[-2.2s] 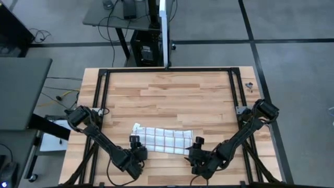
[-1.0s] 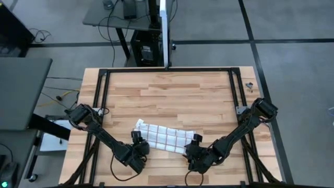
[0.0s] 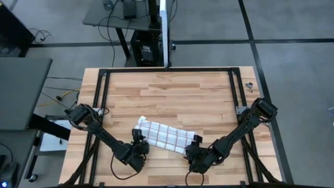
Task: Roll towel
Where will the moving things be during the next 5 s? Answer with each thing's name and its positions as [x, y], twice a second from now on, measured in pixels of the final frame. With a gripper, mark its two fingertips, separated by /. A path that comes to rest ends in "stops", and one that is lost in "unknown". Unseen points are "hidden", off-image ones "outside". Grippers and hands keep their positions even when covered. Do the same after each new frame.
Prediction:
white checkered towel: [165, 136] [165, 135] [166, 134] [167, 132] [167, 135] [163, 150] [163, 149] [163, 145] [163, 143] [163, 142] [162, 140]
robot's left gripper: [146, 137]/[146, 143] [147, 136]/[147, 142] [147, 136]/[147, 142] [146, 133]/[147, 139] [145, 139]/[145, 139] [138, 159]/[138, 159] [139, 150]/[139, 150] [141, 146]/[141, 146] [142, 140]/[142, 140] [141, 137]/[142, 137] [141, 135]/[141, 137]
robot's right gripper: [183, 156]/[185, 148] [184, 159]/[183, 151] [180, 154]/[181, 147] [185, 145]/[187, 139] [186, 147]/[186, 146] [185, 167]/[186, 166] [185, 158]/[185, 158] [184, 153]/[184, 153] [187, 147]/[187, 147] [188, 142]/[189, 142] [184, 131]/[185, 131]

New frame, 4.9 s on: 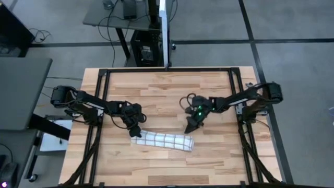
white checkered towel: [162, 140] [162, 140] [163, 139] [164, 137] [168, 134] [168, 134] [168, 134] [171, 128] [171, 125] stops
robot's left gripper: [140, 135]/[141, 137] [141, 135]/[142, 137] [142, 135]/[143, 136] [142, 130]/[143, 132] [142, 125]/[142, 127] [144, 134]/[144, 137] [145, 137]/[146, 140] [147, 124]/[148, 127] [145, 121]/[146, 123] [144, 116]/[144, 118] [144, 115]/[144, 115]
robot's right gripper: [185, 134]/[187, 134] [175, 149]/[175, 148] [183, 145]/[183, 145] [186, 144]/[186, 144] [188, 133]/[188, 133] [187, 132]/[187, 132] [188, 137]/[188, 137] [191, 139]/[191, 139] [191, 135]/[191, 135] [191, 127]/[191, 127] [201, 102]/[201, 102]

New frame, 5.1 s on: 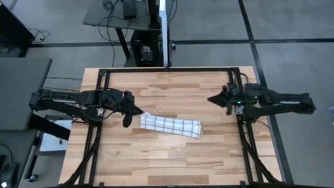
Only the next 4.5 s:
robot's left gripper: [144, 112]/[144, 112] [147, 114]/[147, 114] [148, 113]/[148, 113] [147, 115]/[147, 115] [139, 119]/[139, 119] [133, 116]/[133, 116] [131, 111]/[131, 111] stops

